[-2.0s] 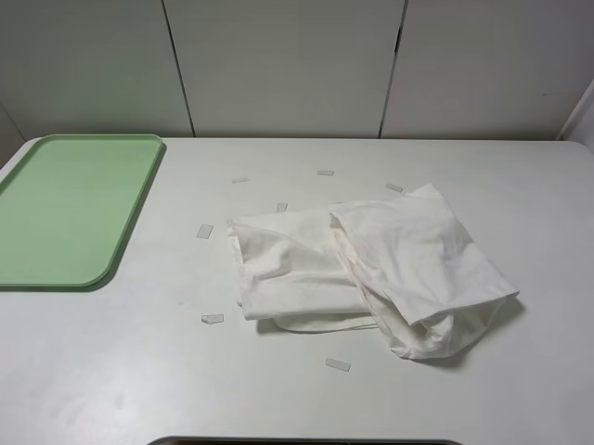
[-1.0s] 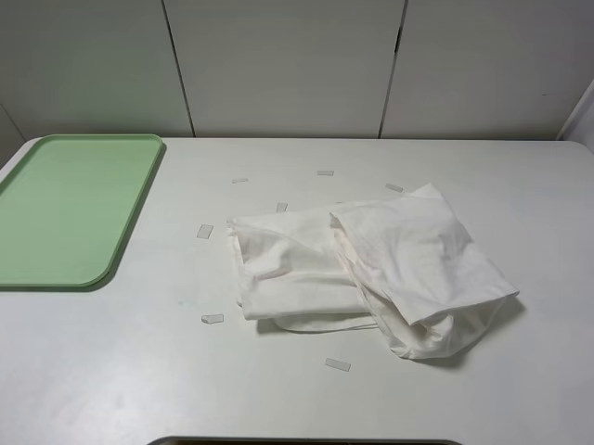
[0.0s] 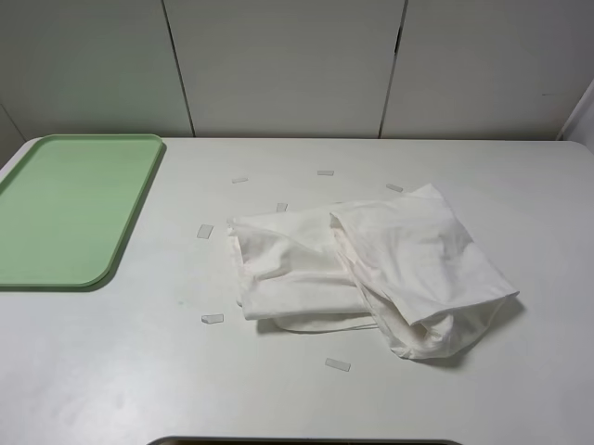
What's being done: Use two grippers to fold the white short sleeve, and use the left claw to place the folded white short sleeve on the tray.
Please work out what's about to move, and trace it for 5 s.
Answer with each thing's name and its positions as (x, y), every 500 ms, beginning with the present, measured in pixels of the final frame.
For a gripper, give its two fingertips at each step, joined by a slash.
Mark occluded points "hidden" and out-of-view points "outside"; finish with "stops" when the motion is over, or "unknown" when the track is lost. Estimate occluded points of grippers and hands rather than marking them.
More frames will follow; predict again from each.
black robot gripper: outside outside outside outside (30, 216)/(13, 216) (133, 230)/(92, 233) (236, 244)/(171, 250) (268, 250)/(203, 259) (280, 253)/(224, 263) (271, 255)/(239, 261) (259, 266)/(251, 265)

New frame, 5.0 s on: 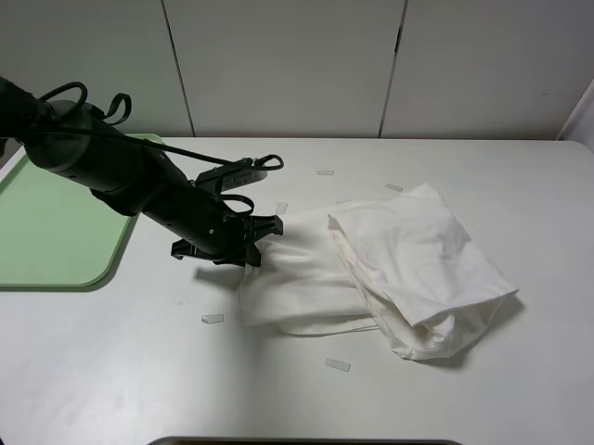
white short-sleeve shirt: (373, 272) (341, 265) (242, 251) (196, 241) (232, 255) (252, 260) stops
black robot gripper: (259, 266)/(251, 265) (226, 223)/(220, 221) (150, 175)/(145, 171) (125, 147)/(119, 144) (212, 164)/(206, 162) (286, 215)/(279, 212) (299, 240)/(290, 235) (299, 257)/(289, 249) (293, 270)/(277, 257) (283, 276)/(249, 252) (305, 303)/(261, 265)

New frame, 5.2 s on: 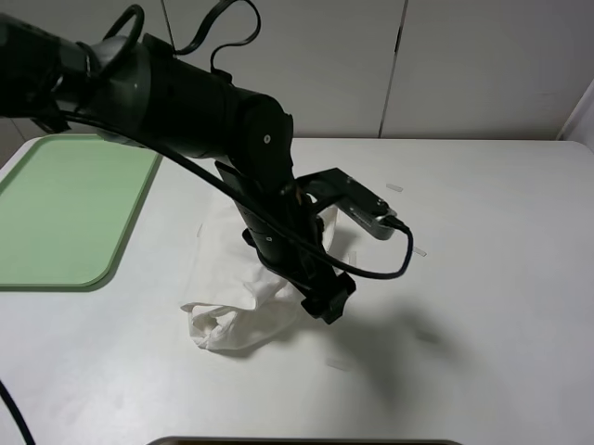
white short-sleeve shirt: (257, 261) (258, 260) (258, 260) (258, 260) (258, 260) (258, 261) (258, 261) (258, 260) (258, 260) (206, 246) (150, 232)
black robot gripper: (316, 315)/(267, 271) (329, 307)/(272, 259) (342, 299)/(278, 247) (291, 286)/(227, 248) (252, 279)/(189, 252) (248, 291)/(189, 268) (242, 295)/(194, 277) (234, 290)/(205, 279) (226, 285)/(215, 282) (175, 264)/(166, 261) (120, 242)/(112, 239)

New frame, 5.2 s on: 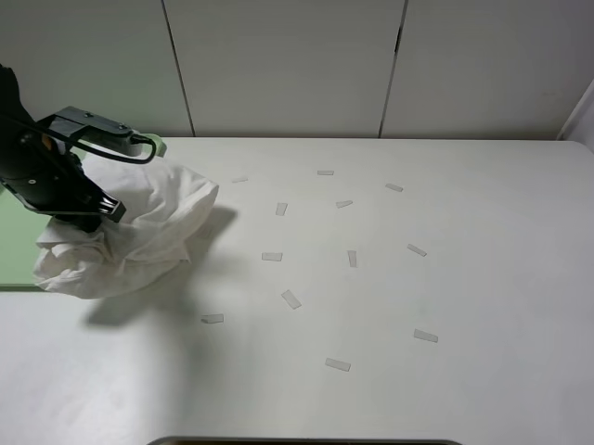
white short-sleeve shirt: (123, 225) (84, 200) (68, 185) (65, 185) (65, 182) (64, 182) (61, 189) (56, 207) stops
black robot gripper: (94, 231)/(86, 228) (54, 209)/(47, 206) (40, 197)/(32, 194) (36, 198)/(29, 195) (37, 195)/(29, 192) (34, 195)/(26, 192) (25, 202)/(17, 198) (35, 202)/(2, 183) (31, 191)/(0, 172) outside outside

